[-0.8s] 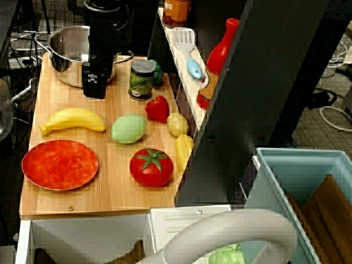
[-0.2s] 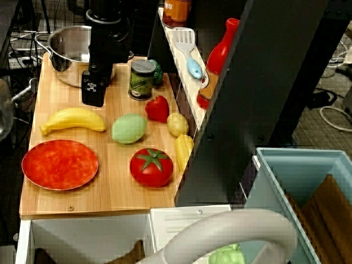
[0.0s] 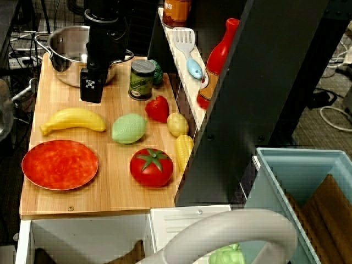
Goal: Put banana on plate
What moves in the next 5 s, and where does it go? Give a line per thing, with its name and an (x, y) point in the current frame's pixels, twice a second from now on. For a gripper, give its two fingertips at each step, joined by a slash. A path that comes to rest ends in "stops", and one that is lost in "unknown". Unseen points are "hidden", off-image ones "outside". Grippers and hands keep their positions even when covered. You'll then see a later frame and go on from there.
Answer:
yellow banana: (74, 119) (74, 119) (74, 119) (74, 119) (74, 119) (74, 119) (74, 119) (73, 118) (71, 116) (62, 104) (46, 99)
black robot gripper: (91, 102)/(100, 74) (84, 95)/(94, 68) (84, 99)/(93, 72) (87, 108)/(96, 81) (86, 115)/(95, 89) (84, 121)/(92, 95) (85, 123)/(91, 99) (84, 126)/(87, 108) (80, 124)/(84, 107) (72, 113)/(76, 96) (56, 108)/(62, 91)

